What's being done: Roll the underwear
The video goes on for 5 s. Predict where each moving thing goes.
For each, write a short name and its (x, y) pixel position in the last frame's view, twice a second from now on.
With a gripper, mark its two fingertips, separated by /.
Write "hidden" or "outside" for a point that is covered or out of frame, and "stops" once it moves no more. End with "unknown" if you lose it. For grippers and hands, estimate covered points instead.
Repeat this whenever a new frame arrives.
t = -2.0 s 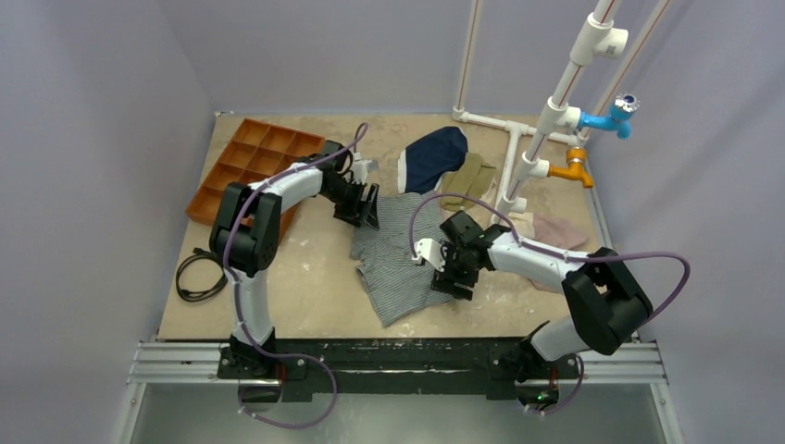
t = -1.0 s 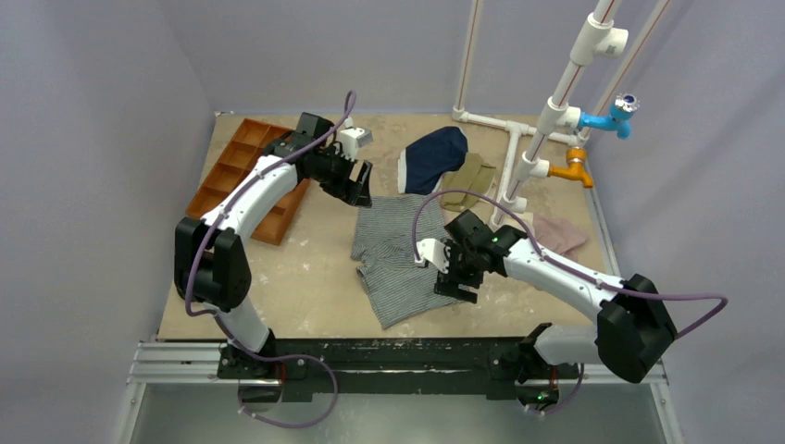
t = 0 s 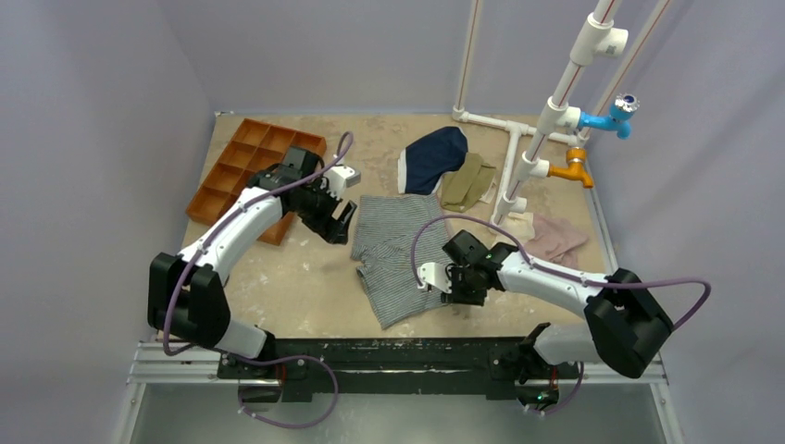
grey striped underwear: (400, 254) (400, 254) (397, 254) (397, 254) (397, 254) (397, 254) (397, 252) (396, 250) (395, 243) (395, 235) (395, 230)
robot's left gripper: (328, 225)/(347, 240) (320, 245)/(335, 266) (349, 272)/(354, 300) (380, 286)/(381, 313) (403, 307)/(402, 327) (400, 314)/(399, 328) (396, 319)/(396, 319) (378, 317)/(378, 317) (369, 267)/(369, 267) (362, 209)/(362, 209) (359, 206)/(359, 206)
robot's right gripper: (466, 302)/(466, 293) (455, 295)/(455, 295) (436, 285)/(436, 285) (441, 276)/(441, 276) (441, 277)/(441, 277) (442, 277)/(442, 277) (445, 280)/(445, 280) (449, 290)/(449, 290) (440, 244)/(440, 244) (437, 214)/(437, 214) (440, 211)/(440, 211)

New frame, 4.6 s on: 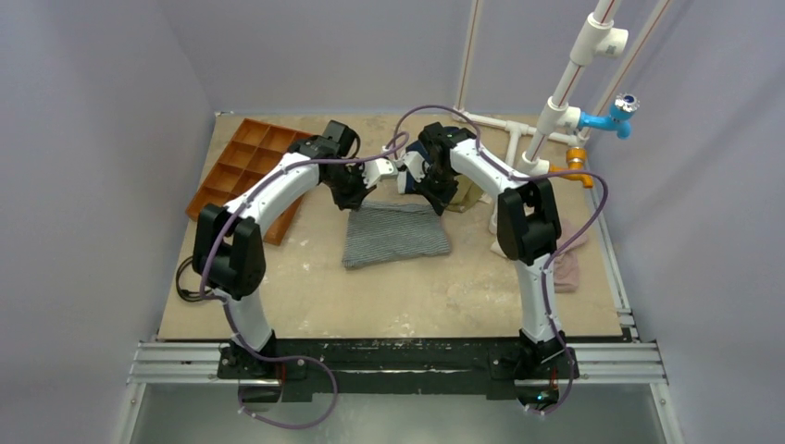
robot's left gripper: (360, 208)/(360, 208) (359, 204)/(359, 204) (356, 197)/(356, 197) (348, 194)/(354, 201) (340, 183)/(351, 193) (331, 199)/(341, 209) stops
robot's right gripper: (439, 212)/(439, 212) (439, 207)/(439, 207) (437, 198)/(440, 195) (435, 202)/(443, 194) (427, 185)/(436, 176) (421, 204)/(428, 198) (422, 201)/(430, 194) (417, 189)/(426, 182) (420, 192)/(424, 189) (424, 191)/(424, 191) (431, 186)/(431, 186)

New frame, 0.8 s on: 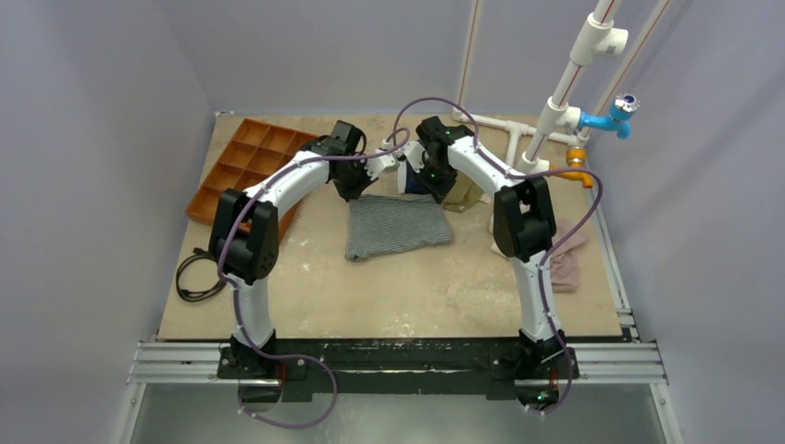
robot's left gripper: (358, 197)/(358, 197) (352, 195)/(354, 199) (344, 185)/(354, 195) (332, 197)/(342, 207) (331, 200)/(342, 210) (331, 200)/(342, 210) (331, 200)/(342, 210) (331, 200)/(342, 210) (330, 202)/(341, 212) (332, 203)/(343, 212) (336, 207)/(347, 216)
robot's right gripper: (439, 200)/(439, 200) (434, 198)/(440, 191) (434, 185)/(445, 174) (422, 207)/(429, 201) (422, 202)/(430, 196) (419, 192)/(428, 185) (418, 192)/(425, 187) (422, 191)/(424, 190) (428, 190)/(428, 190) (436, 182)/(436, 182) (433, 198)/(448, 187)

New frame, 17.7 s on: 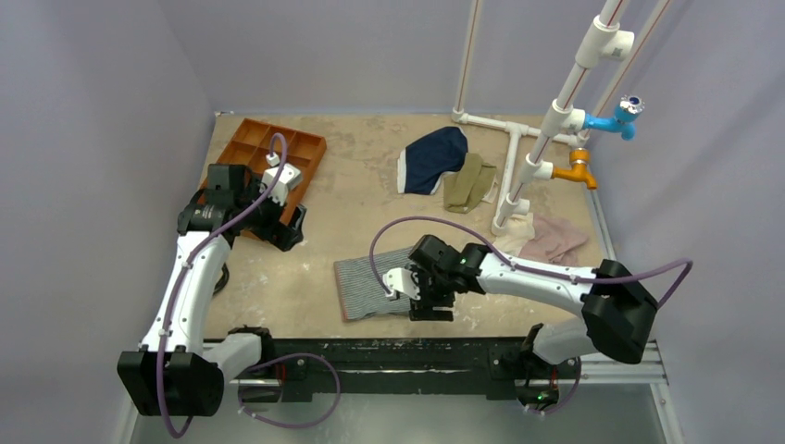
robot's left gripper: (274, 218)/(302, 237) (273, 218)/(301, 237) (273, 218)/(301, 237) (293, 254)/(312, 282) (336, 275)/(338, 308) (354, 292)/(348, 321) (354, 302)/(348, 322) (352, 307)/(348, 318) (350, 311)/(350, 311) (350, 317)/(350, 317) (346, 302)/(346, 302)
robot's right gripper: (431, 318)/(428, 291) (431, 320)/(429, 303) (427, 312)/(427, 307) (424, 305)/(424, 305) (421, 292)/(421, 292) (419, 285)/(419, 285) (420, 286)/(420, 286) (420, 286)/(420, 286) (423, 289)/(423, 289) (430, 295)/(430, 295) (424, 279)/(424, 279)

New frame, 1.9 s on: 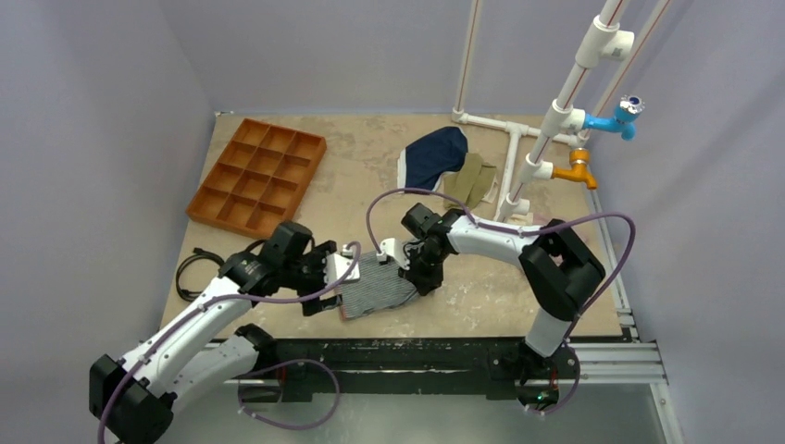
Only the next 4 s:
robot's left gripper: (331, 273)/(335, 305) (352, 292)/(347, 322) (355, 301)/(349, 322) (352, 306)/(348, 319) (351, 311)/(351, 311) (350, 318)/(350, 318) (347, 302)/(347, 302) stops
robot's right gripper: (421, 294)/(421, 294) (419, 285)/(419, 285) (419, 286)/(419, 286) (420, 286)/(420, 286) (422, 288)/(422, 288) (431, 298)/(431, 298) (423, 280)/(423, 280) (424, 260)/(424, 260) (428, 273)/(428, 273)

